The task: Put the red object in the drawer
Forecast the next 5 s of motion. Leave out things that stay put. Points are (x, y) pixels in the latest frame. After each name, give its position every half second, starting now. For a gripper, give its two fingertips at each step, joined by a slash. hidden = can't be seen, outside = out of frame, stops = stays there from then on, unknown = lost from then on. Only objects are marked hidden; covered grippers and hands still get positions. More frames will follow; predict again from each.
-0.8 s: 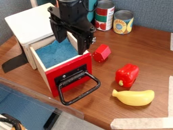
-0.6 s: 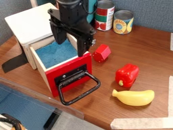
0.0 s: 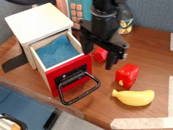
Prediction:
red bell pepper: (127, 75) (127, 75) (127, 75) (127, 75) (126, 75) (124, 75) (124, 70) (119, 57) (81, 44) (54, 39) (56, 42)
black robot gripper: (86, 54)/(108, 69) (97, 60)/(118, 74) (106, 62)/(127, 75) (115, 64)/(136, 76) (114, 68)/(135, 80) (111, 73)/(131, 84) (111, 70)/(132, 80) (106, 58)/(130, 67) (69, 46)/(93, 53) (42, 42)/(66, 46) (44, 45)/(68, 48)

